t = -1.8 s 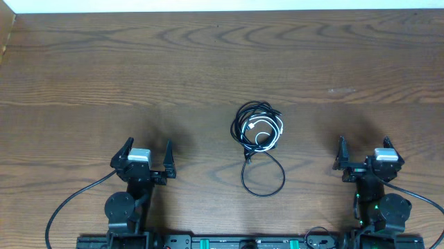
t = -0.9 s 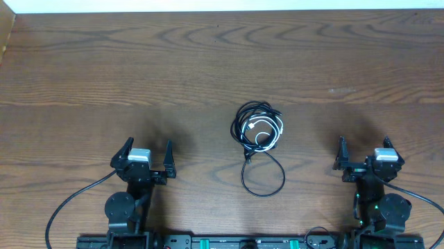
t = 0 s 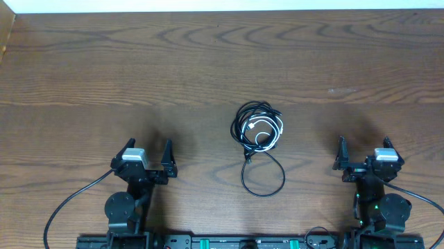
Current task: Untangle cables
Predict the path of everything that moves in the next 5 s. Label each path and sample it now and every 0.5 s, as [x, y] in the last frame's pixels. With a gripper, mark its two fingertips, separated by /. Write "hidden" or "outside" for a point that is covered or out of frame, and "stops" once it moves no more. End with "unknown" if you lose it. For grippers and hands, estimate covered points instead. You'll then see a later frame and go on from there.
robot's left gripper: [135, 140]/[170, 142] [139, 142]/[174, 145] [138, 142]/[172, 144] [138, 140]/[173, 142] [138, 140]/[173, 142] [140, 142]/[174, 145] [140, 143]/[174, 145] [139, 142]/[173, 144] [137, 133]/[171, 132] [140, 132]/[173, 127] [142, 125]/[174, 118]

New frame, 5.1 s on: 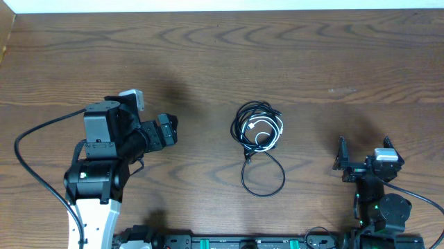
robot's left gripper: [144, 125]/[176, 119] [148, 126]/[179, 118] [144, 136]/[171, 117] [153, 144]/[176, 121] [198, 142]/[226, 131] [205, 150]/[234, 141] [205, 150]/[234, 141] [205, 150]/[234, 141] [213, 144]/[242, 134] [224, 141]/[250, 132] [232, 142]/[240, 139]

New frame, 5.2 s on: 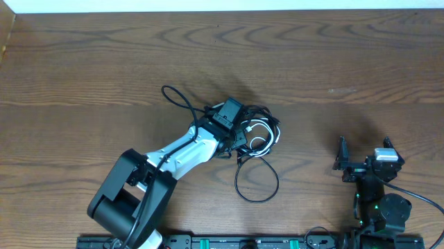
robot's left gripper: [235, 141]/[236, 141] [238, 127]/[239, 126] [246, 124]/[247, 123] [246, 124]/[247, 124] [246, 125]/[247, 125] [246, 125]/[247, 125] [246, 126]/[247, 126] [246, 126]/[247, 126] [246, 126]/[247, 126] [246, 126]/[247, 126] [235, 126]/[236, 126]
robot's right gripper: [342, 138]/[382, 139] [342, 138]/[382, 139] [340, 138]/[379, 138] [331, 138]/[343, 143] [324, 139]/[338, 146] [310, 130]/[325, 144] [281, 129]/[296, 135] [279, 129]/[292, 137] [268, 135]/[277, 141] [268, 141]/[269, 141] [293, 140]/[293, 140]

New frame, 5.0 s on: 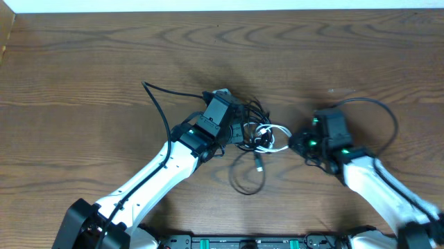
black cable: [251, 136] [256, 132] [261, 132] [268, 134] [268, 135] [275, 137] [279, 134] [276, 130] [278, 129] [285, 125] [276, 130]
white cable: [268, 136] [268, 134] [273, 131] [278, 131] [276, 129] [282, 128] [283, 122] [286, 117] [289, 116] [290, 116] [287, 128]
robot's left gripper: [236, 126]/[238, 126] [227, 121]/[228, 120] [232, 126]/[233, 125] [242, 132]/[244, 132] [235, 136]/[248, 131] [232, 137]/[253, 126] [244, 130]/[245, 130] [219, 122]/[220, 122] [224, 126]/[242, 104] [248, 161]/[258, 128] [257, 142]/[258, 108]
robot's right gripper: [289, 141]/[289, 141] [328, 128]/[328, 128] [300, 141]/[313, 151] [284, 138]/[294, 146] [281, 130]/[281, 130] [275, 123]/[275, 123] [271, 112]/[271, 112] [277, 107]/[277, 107] [280, 106]/[280, 106] stops

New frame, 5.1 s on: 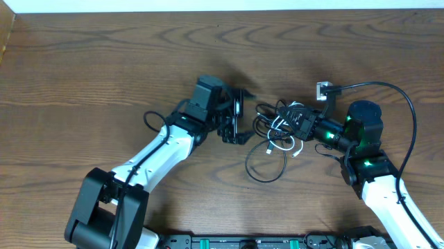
black cable: [273, 131] [275, 133] [276, 136] [275, 131] [267, 122] [260, 117] [255, 115] [256, 118] [257, 121] [247, 127] [242, 128]
white cable: [286, 131] [287, 130] [289, 130] [285, 127] [277, 120] [269, 121] [264, 124] [264, 128] [264, 130] [256, 139] [250, 141]
robot's left gripper: [255, 131]/[256, 97] [243, 146]/[255, 116] [253, 151]/[262, 119] [267, 147]/[270, 129] [254, 130]/[254, 129] [240, 113]/[241, 112] [245, 102]/[246, 102] [252, 107]/[252, 106] [254, 109]/[254, 108] [245, 115]/[246, 114] [227, 122]/[228, 121]
robot's right gripper: [280, 110]/[280, 110] [280, 111]/[280, 111] [280, 113]/[280, 113] [279, 115]/[279, 115] [279, 116]/[279, 116] [293, 125]/[293, 125] [281, 126]/[289, 127] [260, 143]/[270, 136] [258, 146]/[261, 143] [249, 136]/[249, 136] [275, 112]/[275, 112]

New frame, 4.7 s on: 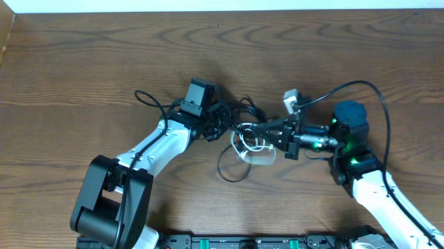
black cable: [241, 130] [242, 126] [242, 124] [246, 127] [247, 128] [245, 125] [244, 124] [244, 124] [244, 124] [246, 123] [249, 122]
white cable: [253, 143] [248, 140] [248, 138] [251, 141] [250, 142] [249, 128] [250, 131] [250, 132] [250, 132] [251, 133] [255, 133]
robot's left gripper: [234, 120]/[235, 119] [226, 120]/[227, 119] [227, 117]/[228, 116] [234, 119]/[235, 118] [235, 119]/[235, 118] [227, 116]/[227, 115] [225, 116]/[226, 115] [225, 116]/[226, 115] [225, 116]/[226, 115] [228, 113]/[229, 113] [239, 108]/[239, 107]
robot's right gripper: [255, 130]/[255, 130] [276, 121]/[281, 121] [269, 143]/[278, 152] [265, 141]/[272, 149] [262, 139]/[262, 139] [265, 124]/[265, 124] [274, 133]/[275, 133] [270, 137]/[292, 136] [268, 137]/[294, 137] [266, 131]/[287, 140] [265, 128]/[274, 134]

